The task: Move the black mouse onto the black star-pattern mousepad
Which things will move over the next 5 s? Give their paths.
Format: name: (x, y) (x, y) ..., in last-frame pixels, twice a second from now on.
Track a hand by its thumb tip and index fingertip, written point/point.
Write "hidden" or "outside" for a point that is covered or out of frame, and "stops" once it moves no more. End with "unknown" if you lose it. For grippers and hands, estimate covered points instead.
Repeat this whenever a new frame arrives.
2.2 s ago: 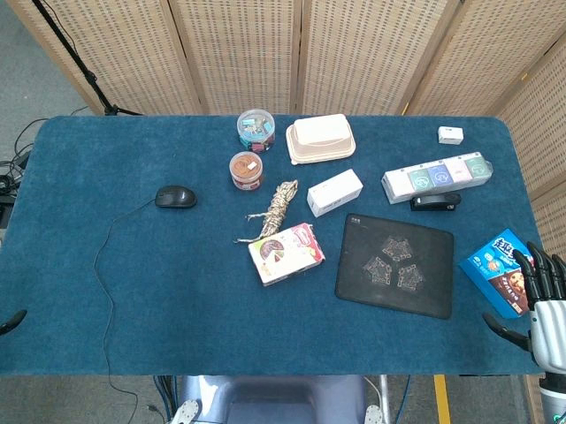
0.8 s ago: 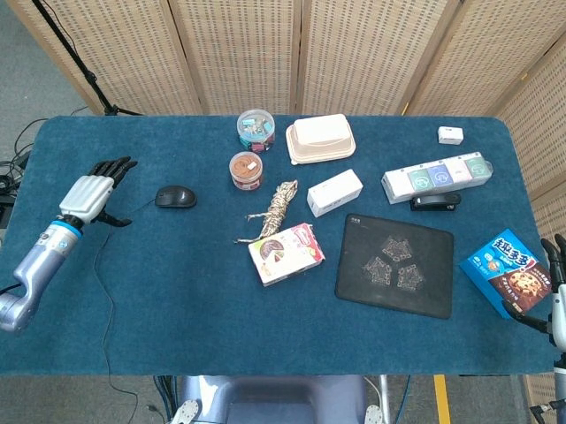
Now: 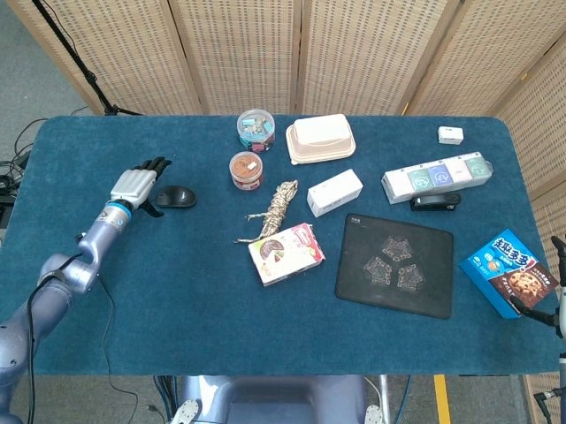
black wired mouse: (176, 197) (176, 197) (179, 199) (202, 216) (251, 267) (303, 320) (323, 323) (327, 318) stops
left robot hand: (163, 215)/(172, 162) (173, 214)/(180, 182) (176, 214)/(183, 186) (196, 230)/(209, 202) (246, 278)/(266, 254) (298, 328)/(325, 310) (317, 334)/(344, 316) (322, 331)/(353, 306) (313, 317)/(355, 277) (244, 275)/(283, 221) (153, 255)/(164, 186)
right robot hand: (511, 298)/(553, 237) (511, 298)/(554, 238) (512, 298)/(555, 238) (511, 298)/(555, 238) (516, 299)/(560, 239) (522, 300)/(564, 240) (527, 300)/(564, 241) (529, 300)/(564, 241) (520, 301)/(558, 241) (486, 299)/(515, 236) (428, 302)/(427, 236)

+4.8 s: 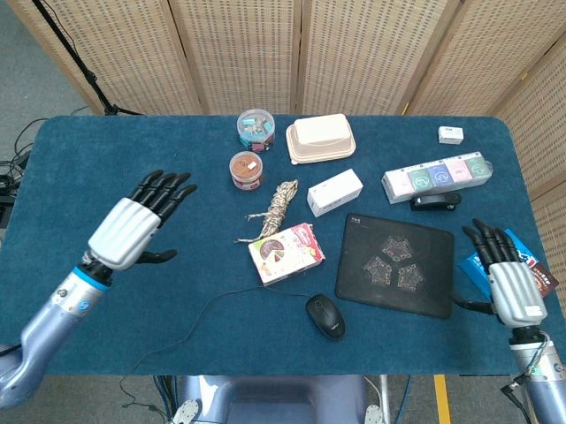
black wired mouse: (325, 316) (325, 316) (325, 316) (325, 316) (325, 316) (325, 316) (325, 316) (336, 312) (342, 312) stops
left robot hand: (176, 253)/(196, 186) (108, 259)/(99, 186) (94, 261)/(80, 189) (91, 258)/(75, 186) (80, 254)/(57, 180) (76, 252)/(52, 177) (74, 251)/(49, 176) (75, 252)/(51, 177) (80, 253)/(59, 179) stops
right robot hand: (452, 296)/(463, 228) (379, 313)/(356, 252) (357, 324)/(318, 278) (326, 333)/(281, 296) (308, 339)/(258, 308) (305, 337)/(253, 307) (307, 336)/(256, 302) (327, 327)/(284, 285) (340, 329)/(303, 284) (334, 330)/(305, 289) (331, 326)/(308, 293)

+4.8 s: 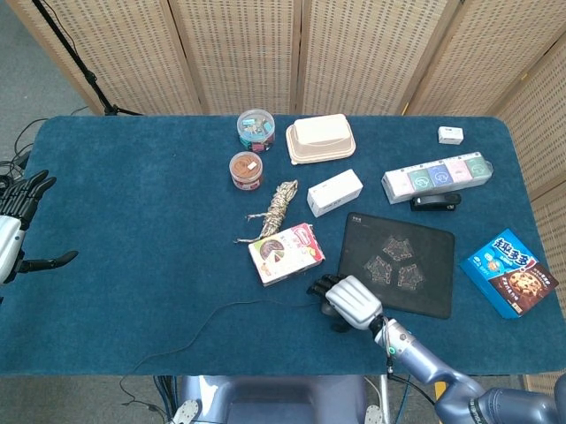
black wired mouse: (341, 312) (341, 313) (341, 309) (364, 264) (377, 243) (388, 245) (398, 254) (399, 261) (396, 264) stops
left robot hand: (78, 253)/(56, 178) (79, 253)/(57, 179) (80, 254)/(59, 180) (80, 258)/(61, 183) (76, 260)/(56, 185) (72, 262)/(50, 186) (72, 263)/(49, 187) (72, 263)/(50, 187) (71, 264)/(48, 188) (65, 271)/(41, 197) (52, 287)/(26, 218)
right robot hand: (332, 327)/(307, 291) (330, 325)/(310, 294) (331, 323)/(311, 294) (352, 279)/(341, 246) (366, 256)/(361, 221) (375, 251)/(380, 220) (383, 254)/(396, 226) (383, 257)/(398, 231) (379, 260)/(402, 220) (392, 267)/(415, 209) (426, 283)/(443, 217)

